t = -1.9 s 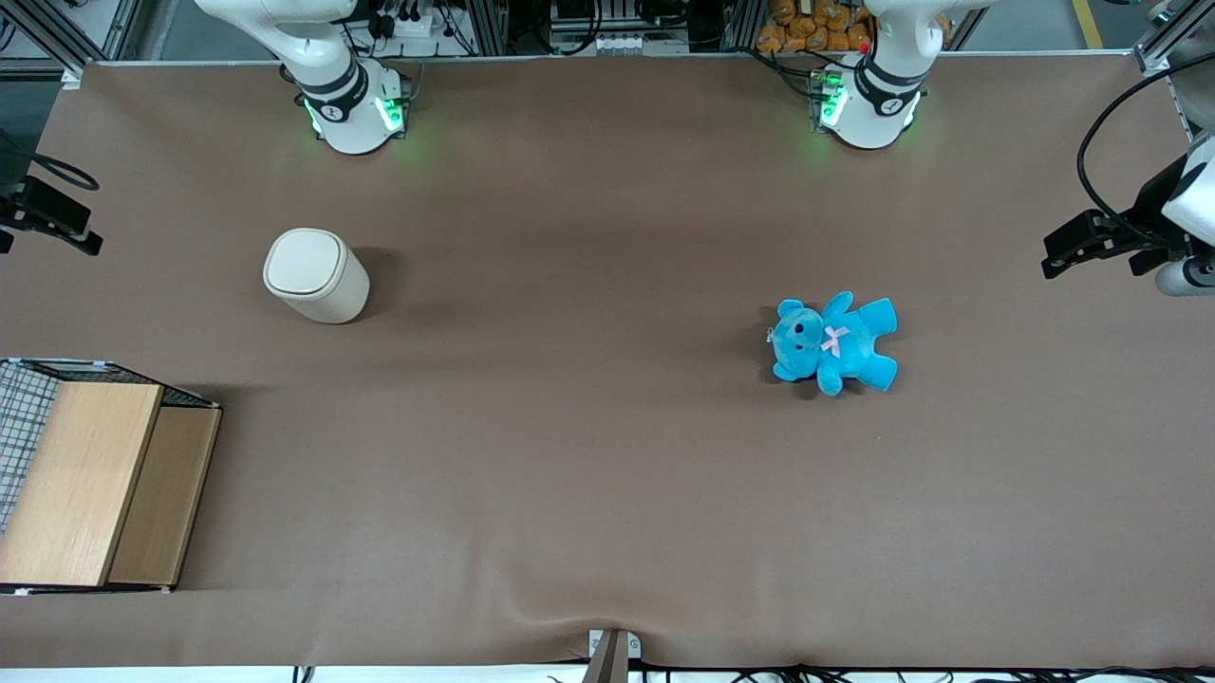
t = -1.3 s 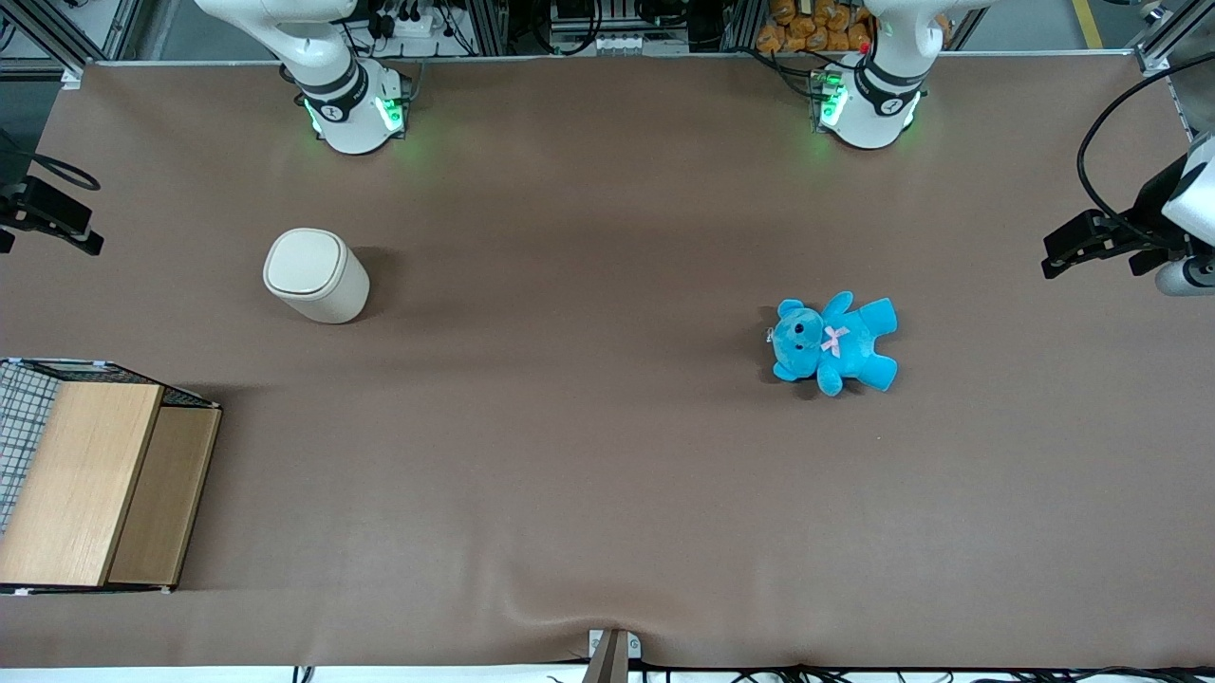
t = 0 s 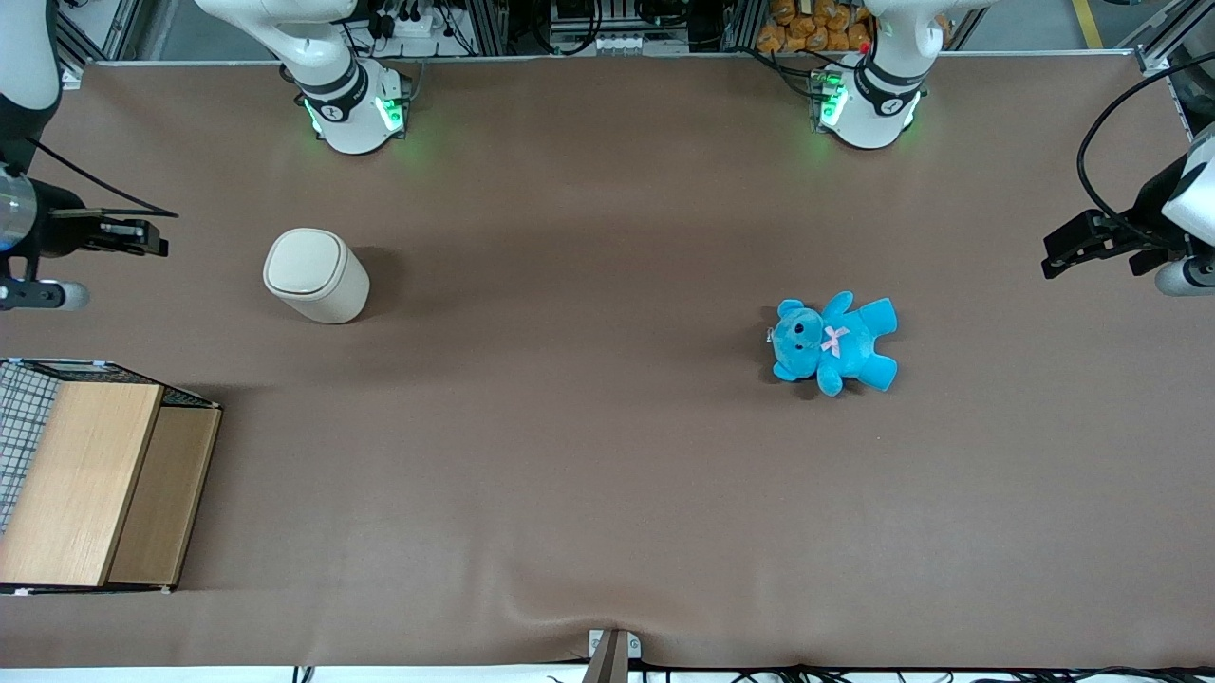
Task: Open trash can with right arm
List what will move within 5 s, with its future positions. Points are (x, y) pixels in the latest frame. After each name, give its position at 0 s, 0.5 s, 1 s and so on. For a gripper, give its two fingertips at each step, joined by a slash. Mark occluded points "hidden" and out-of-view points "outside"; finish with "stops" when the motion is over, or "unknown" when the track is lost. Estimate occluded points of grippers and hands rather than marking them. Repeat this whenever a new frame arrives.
left gripper: (167, 252)/(167, 243) (196, 241)/(196, 233) (224, 239)/(224, 231) (239, 244)/(239, 236) (255, 249)/(255, 242) (269, 250)/(269, 245) (279, 254)/(279, 248) (283, 257)/(283, 250) (284, 257)/(284, 250) (283, 255)/(283, 248) (279, 249)/(279, 242)

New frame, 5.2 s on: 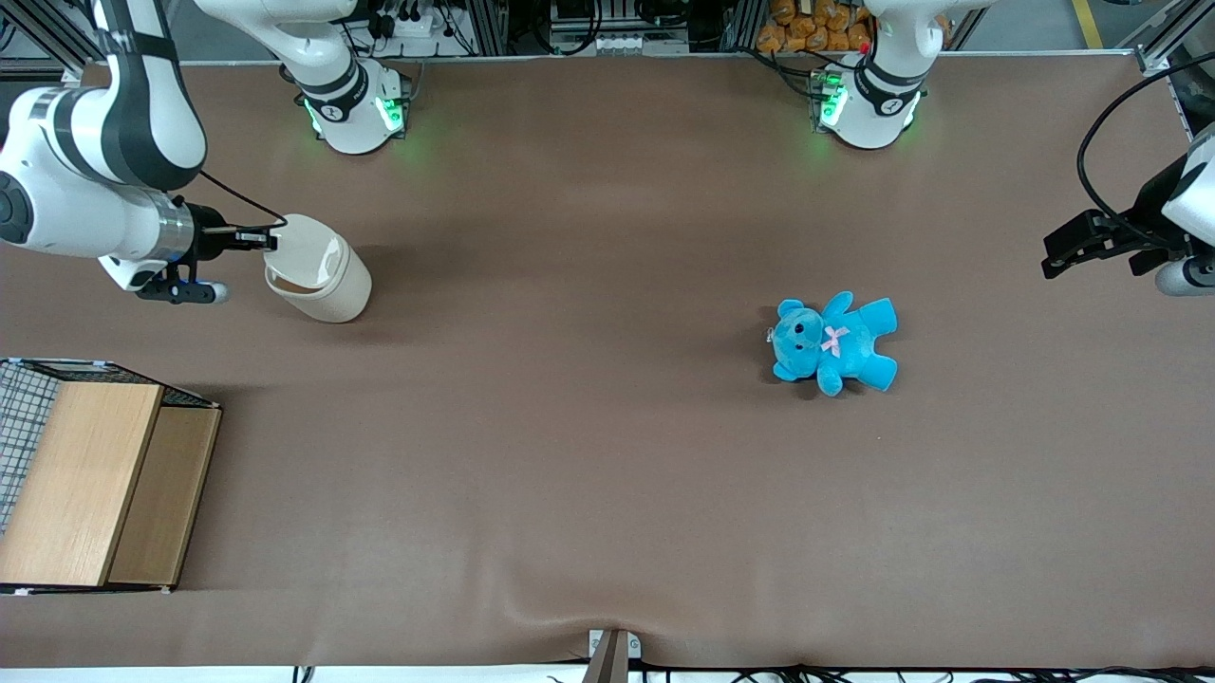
left gripper: (277, 247)/(277, 239) (266, 244)/(266, 235) (223, 263)/(224, 253) (162, 275)/(165, 265) (112, 272)/(116, 261) (78, 251)/(83, 239) (55, 249)/(61, 237) (47, 257)/(54, 244) (56, 252)/(61, 241) stops

